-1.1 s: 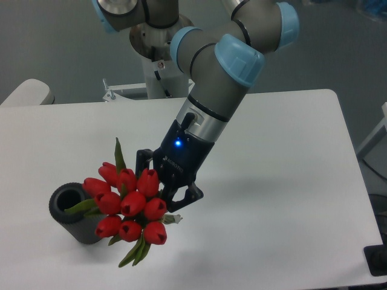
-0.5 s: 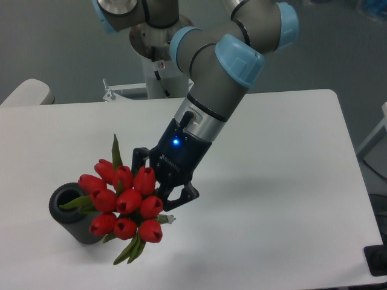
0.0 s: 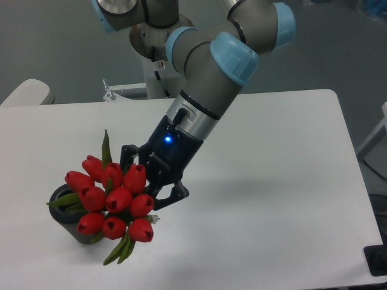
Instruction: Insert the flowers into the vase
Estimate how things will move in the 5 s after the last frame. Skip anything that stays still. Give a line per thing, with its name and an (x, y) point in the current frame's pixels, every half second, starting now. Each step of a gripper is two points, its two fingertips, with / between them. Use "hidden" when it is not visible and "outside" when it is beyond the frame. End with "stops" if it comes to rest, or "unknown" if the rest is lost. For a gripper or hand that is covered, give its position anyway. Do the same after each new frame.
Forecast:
red tulip bouquet: (113, 199) (89, 193) (60, 180) (28, 164) (25, 162) (22, 160) (26, 161) (31, 163) (37, 168) (40, 181) (41, 193)
gripper: (129, 218)/(117, 206) (101, 218)/(87, 205) (68, 200)/(54, 185) (40, 191)/(29, 177) (41, 192)/(31, 178) (39, 187)/(30, 174) (41, 188)/(33, 175) (50, 189)/(43, 176) (55, 192)/(49, 180) (60, 201)/(54, 187) (70, 208)/(56, 177)

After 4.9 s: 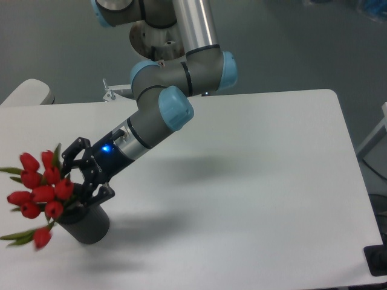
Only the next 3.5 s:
gripper: (69, 208)/(56, 178) (74, 208)/(59, 174) (86, 206)/(71, 172) (155, 206)/(132, 179) (223, 215)/(194, 194) (248, 230)/(215, 204) (273, 236)/(244, 204) (270, 241)/(243, 208)

